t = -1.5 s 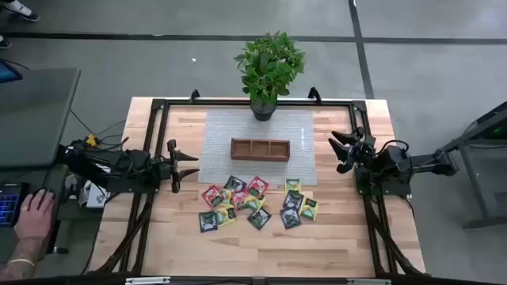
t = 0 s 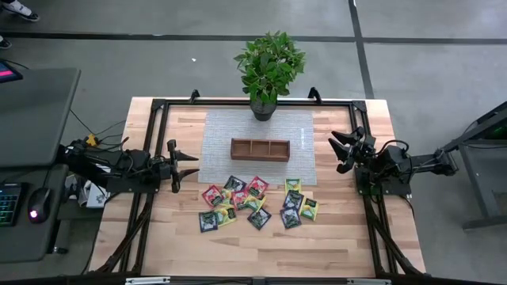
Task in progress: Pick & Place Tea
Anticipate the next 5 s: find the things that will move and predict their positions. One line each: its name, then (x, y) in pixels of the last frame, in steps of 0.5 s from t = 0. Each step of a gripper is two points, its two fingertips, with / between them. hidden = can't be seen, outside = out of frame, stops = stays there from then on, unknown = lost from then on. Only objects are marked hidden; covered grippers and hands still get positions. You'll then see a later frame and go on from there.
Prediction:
robot's left gripper: (199, 161)/(200, 170) (199, 161)/(200, 170) (199, 161)/(200, 170) (199, 156)/(200, 166) (198, 155)/(200, 164) (192, 141)/(195, 149) (190, 137)/(193, 145) (190, 137)/(193, 145) (193, 141)/(196, 149) (194, 143)/(197, 151) (197, 148)/(199, 156)
robot's right gripper: (328, 139)/(331, 132) (328, 139)/(331, 132) (328, 139)/(331, 132) (328, 139)/(331, 132) (328, 139)/(331, 132) (328, 139)/(331, 132) (332, 136)/(334, 130) (339, 130)/(341, 125) (328, 129)/(332, 122) (288, 149)/(290, 140) (272, 173)/(276, 167)

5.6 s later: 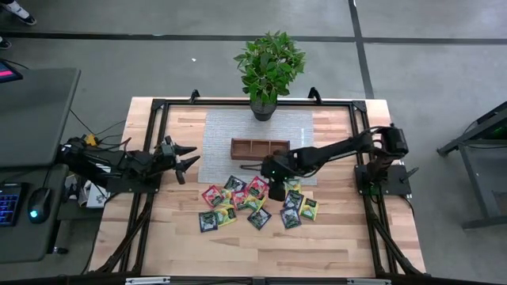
red tea packet: (257, 187) (257, 187) (257, 187) (255, 188) (253, 188) (249, 183) (245, 181) (241, 179) (242, 179) stops
robot's left gripper: (198, 149)/(201, 157) (201, 154)/(203, 162) (201, 156)/(203, 164) (202, 158)/(203, 166) (202, 161)/(204, 169) stops
robot's right gripper: (267, 185)/(268, 177) (266, 187)/(263, 179) (265, 180)/(263, 170) (262, 192)/(259, 178) (262, 193)/(262, 179) (260, 190)/(261, 182) (257, 188)/(257, 188) (245, 188)/(244, 180) (246, 186)/(246, 174) (248, 189)/(248, 177) (250, 186)/(250, 179)

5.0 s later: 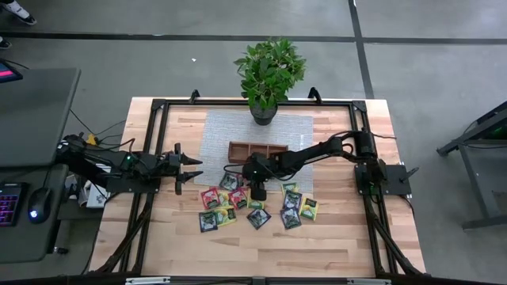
red tea packet: (245, 180) (242, 180) (239, 179) (237, 175) (244, 160) (251, 145) (249, 140) stops
robot's left gripper: (203, 164)/(203, 172) (203, 164)/(203, 172) (203, 164)/(203, 172) (203, 163)/(204, 171) (202, 156)/(204, 164) (209, 138)/(212, 146) (237, 134)/(239, 142) (242, 133)/(245, 140) (243, 134)/(245, 141) stops
robot's right gripper: (250, 186)/(250, 179) (246, 182)/(246, 181) (243, 181)/(243, 180) (238, 179)/(238, 178) (262, 172)/(263, 171) (253, 149)/(254, 148) (250, 143)/(251, 142) stops

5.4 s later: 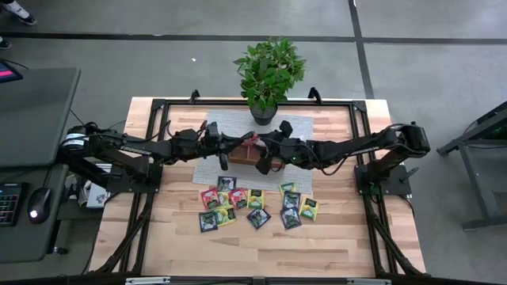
red tea packet: (250, 139) (245, 143) (240, 143) (240, 141) (239, 144) (239, 146) stops
robot's left gripper: (244, 140)/(244, 140) (241, 145)/(241, 145) (234, 140)/(234, 140) (236, 139)/(236, 139) (234, 140)/(234, 140) (234, 139)/(234, 141) (235, 138)/(234, 145) (225, 141)/(224, 148) (210, 155)/(211, 162) (209, 160)/(210, 167) (210, 160)/(211, 167)
robot's right gripper: (253, 143)/(259, 135) (264, 147)/(270, 138) (264, 149)/(270, 140) (264, 149)/(270, 140) (264, 149)/(270, 140) (264, 149)/(270, 140) (262, 162)/(266, 153) (257, 187)/(259, 177) (249, 200)/(249, 190) (246, 204)/(246, 194) (238, 205)/(237, 190)

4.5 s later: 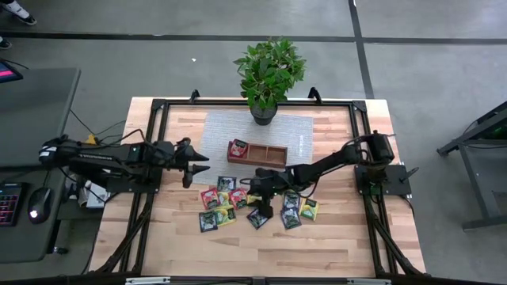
robot's right gripper: (246, 204)/(246, 194) (238, 205)/(237, 190) (244, 207)/(241, 193) (246, 206)/(245, 193) (247, 201)/(247, 196) (248, 202)/(248, 201) (245, 197)/(245, 197) (239, 206)/(237, 196) (240, 210)/(239, 198) (241, 212)/(241, 202) (242, 207)/(242, 203)

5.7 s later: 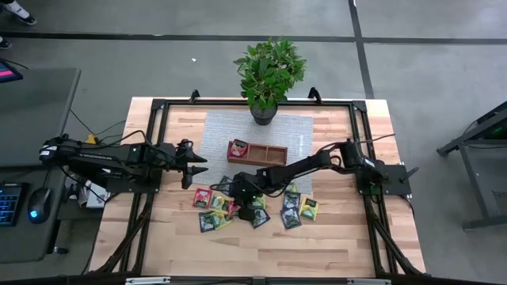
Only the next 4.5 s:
red tea packet: (234, 207) (234, 203) (234, 189) (229, 167) (227, 158) (224, 150) (222, 143) stops
robot's left gripper: (207, 162)/(208, 169) (207, 162)/(208, 169) (209, 161)/(210, 168) (212, 156)/(213, 163) (212, 147)/(214, 154) (213, 145)/(215, 151) (218, 146)/(220, 152) (218, 143)/(221, 148) (223, 147)/(224, 147) (223, 146)/(223, 146)
robot's right gripper: (241, 206)/(241, 205) (239, 198)/(239, 198) (233, 182)/(233, 182) (229, 160)/(229, 160) (226, 142)/(226, 142) (227, 139)/(227, 139) stops

